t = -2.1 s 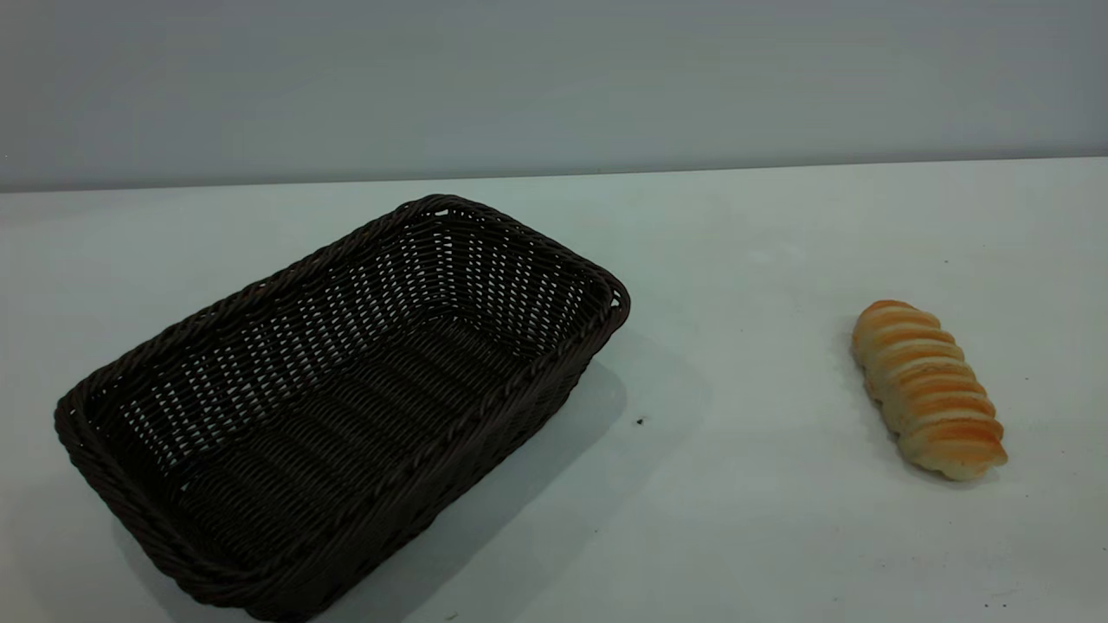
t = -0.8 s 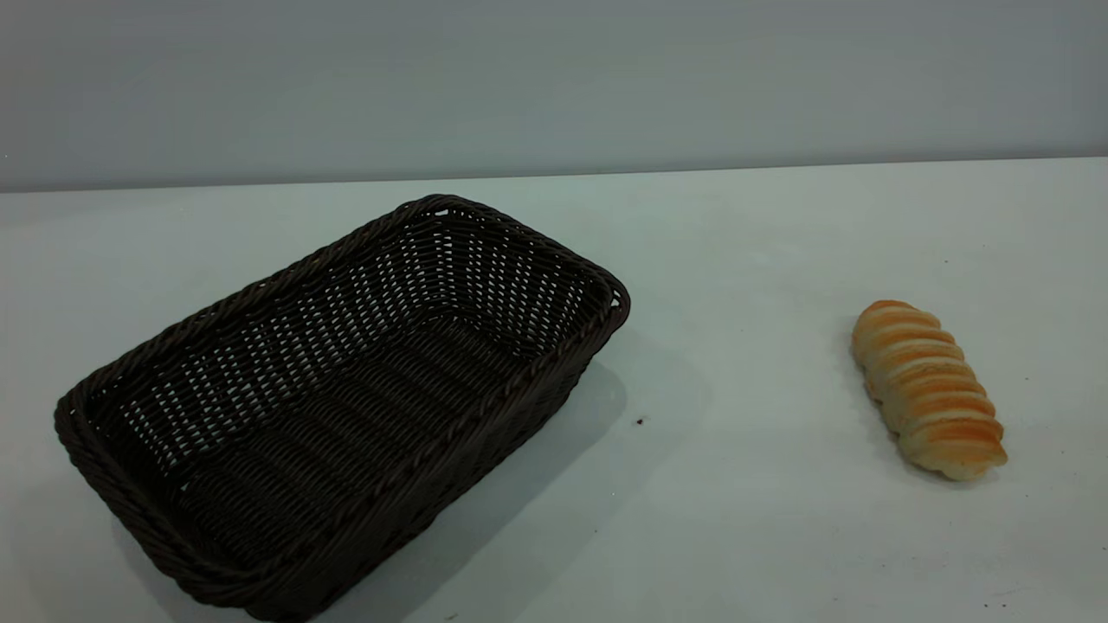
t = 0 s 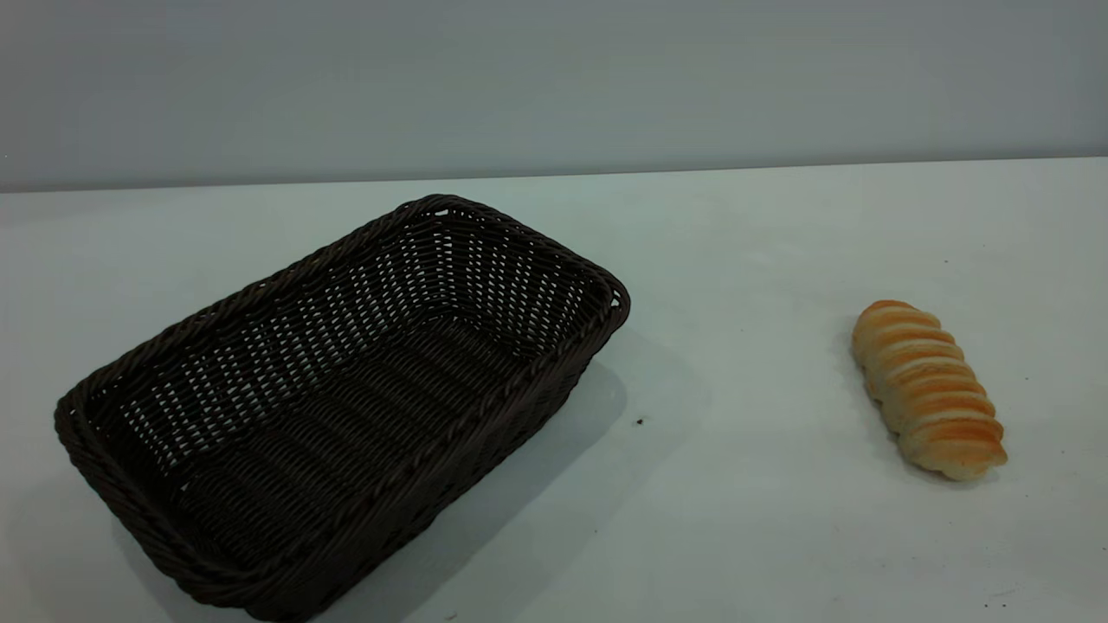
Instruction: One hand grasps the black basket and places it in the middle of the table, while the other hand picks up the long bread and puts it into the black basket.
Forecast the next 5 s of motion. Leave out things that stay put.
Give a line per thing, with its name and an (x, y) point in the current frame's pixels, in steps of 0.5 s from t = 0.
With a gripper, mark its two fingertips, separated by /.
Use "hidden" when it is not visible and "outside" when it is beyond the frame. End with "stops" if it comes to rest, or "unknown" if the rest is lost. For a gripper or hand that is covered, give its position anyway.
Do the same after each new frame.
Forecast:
black wicker basket: (343, 403) (343, 403) (343, 403) (343, 403) (343, 403) (343, 403) (343, 403) (343, 403) (345, 405) (374, 422) (410, 409)
robot's left gripper: outside outside outside outside outside outside/(85, 389) (15, 490)/(107, 423) (42, 518)/(130, 455) (113, 557)/(188, 504) (161, 534)/(181, 519) (153, 447)/(175, 442)

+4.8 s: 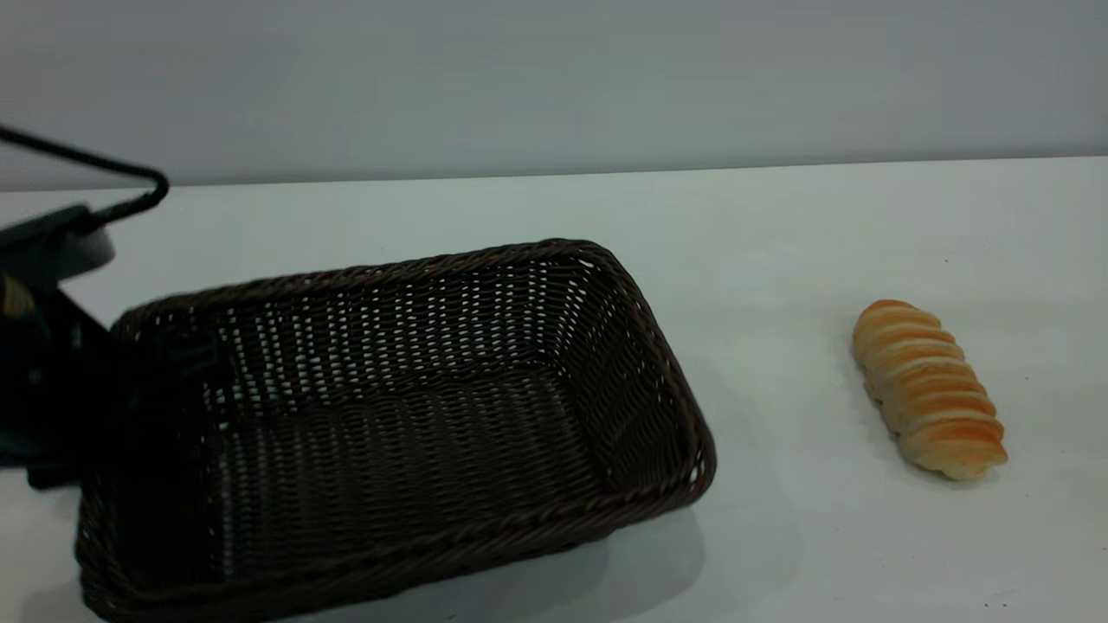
black wicker basket: (395, 429) (441, 368) (478, 376) (526, 400) (532, 418) stops
robot's left gripper: (163, 479)/(185, 470) (227, 357)/(248, 354) (260, 379)/(280, 376) (318, 429)/(337, 426) (276, 455)/(331, 443) (216, 428)/(317, 402) (183, 184)/(278, 134) outside outside outside outside
robot's right gripper: outside outside outside outside outside outside outside (1053, 274)/(1089, 275) (971, 306)/(1002, 304) (959, 358)/(1004, 351) (946, 391)/(989, 385)

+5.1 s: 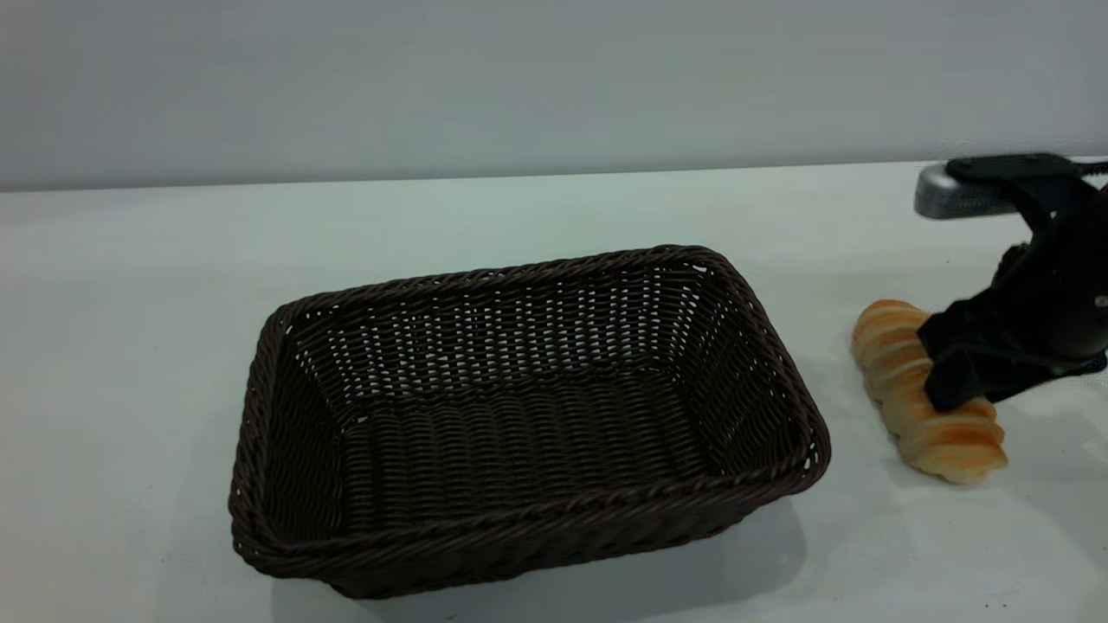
long striped bread: (928, 393) (928, 385) (931, 227) (697, 107) (634, 308) (638, 363) (641, 396) stops
robot's right gripper: (948, 402)/(991, 396) (947, 435)/(975, 431) (962, 240)/(967, 239) (736, 100)/(741, 99) (663, 314)/(667, 313) (647, 352)/(676, 338) (613, 105)/(674, 77) outside outside outside outside

